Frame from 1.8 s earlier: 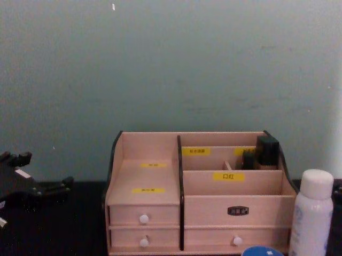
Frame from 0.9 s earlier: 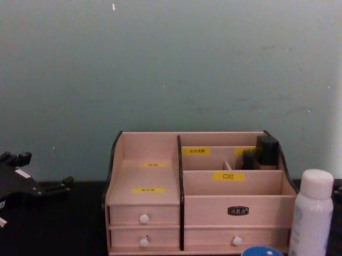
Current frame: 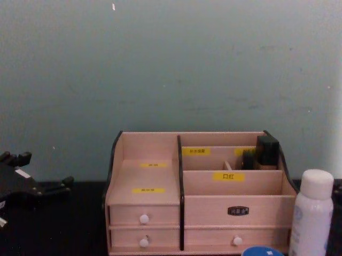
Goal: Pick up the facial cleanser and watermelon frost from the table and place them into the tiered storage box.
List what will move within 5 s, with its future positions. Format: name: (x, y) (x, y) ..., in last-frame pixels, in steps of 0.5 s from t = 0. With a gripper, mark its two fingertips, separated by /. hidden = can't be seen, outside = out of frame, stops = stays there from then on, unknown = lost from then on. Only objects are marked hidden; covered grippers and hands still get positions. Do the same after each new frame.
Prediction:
white spray bottle: (312, 221) (312, 221) (312, 221) (312, 221) (312, 221) (312, 221) (312, 221) (312, 221) (314, 220) (314, 220) (317, 201)
robot's right gripper: (334, 184)/outside outside outside (338, 246)/outside (312, 240)/outside (299, 221)/(335, 201) (291, 219)/(327, 201) (290, 218)/(326, 200) (293, 216)/(321, 202) (296, 214)/(318, 203) (299, 195)/(320, 184)

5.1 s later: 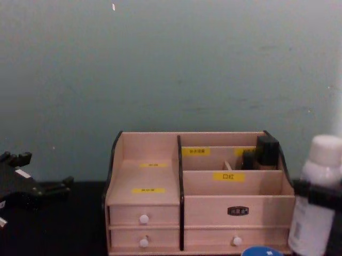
white spray bottle: (317, 197) (302, 146) (265, 125) (240, 117) (227, 115) (219, 119) (215, 132) (216, 143) (215, 151) (212, 155) (212, 157)
robot's right gripper: (300, 182)/(321, 172) (284, 134)/(304, 125) (247, 116)/(267, 108) (224, 107)/(244, 101) (212, 105)/(232, 100) (204, 111)/(223, 106) (202, 123)/(221, 118) (201, 135)/(221, 129) (202, 143)/(221, 136) (202, 144)/(221, 138) (196, 146)/(227, 135)

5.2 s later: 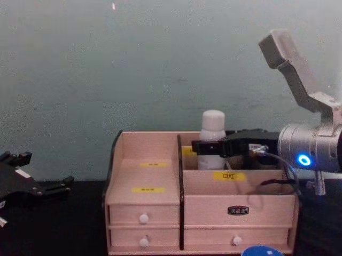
robot's right gripper: (196, 146)/(228, 135) (202, 137)/(235, 126) (226, 152)/(258, 137) (247, 210)/(277, 187) (254, 243)/(279, 212) outside/(280, 224) outside/(277, 224) outside/(277, 230) outside/(279, 234) outside/(279, 239) outside/(278, 242)

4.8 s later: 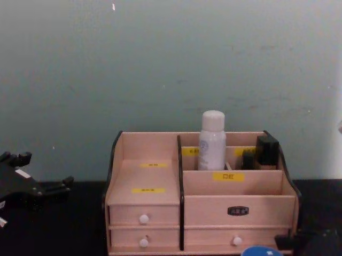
clear cream jar with blue lid: (262, 253) (262, 253) (263, 252) (262, 251) (244, 209) (219, 173) (186, 149) (162, 141) (153, 151) (152, 159) (153, 159)
robot's right gripper: outside/(279, 242) outside/(278, 242) outside/(274, 246) outside/(274, 238) (248, 211)/(265, 189) (210, 160)/(230, 143) (176, 139)/(197, 125) (150, 129)/(172, 117) (145, 143)/(167, 132) (144, 151)/(166, 141) (145, 152)/(166, 141)

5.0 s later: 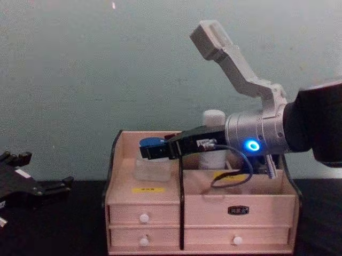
robot's right gripper: (145, 152)/(166, 141) (141, 154)/(171, 139) (143, 145)/(174, 131) (164, 101)/(197, 93) (223, 76)/(258, 73) (285, 97)/(324, 96) (297, 135)/(338, 132) (295, 150)/(336, 147) stops

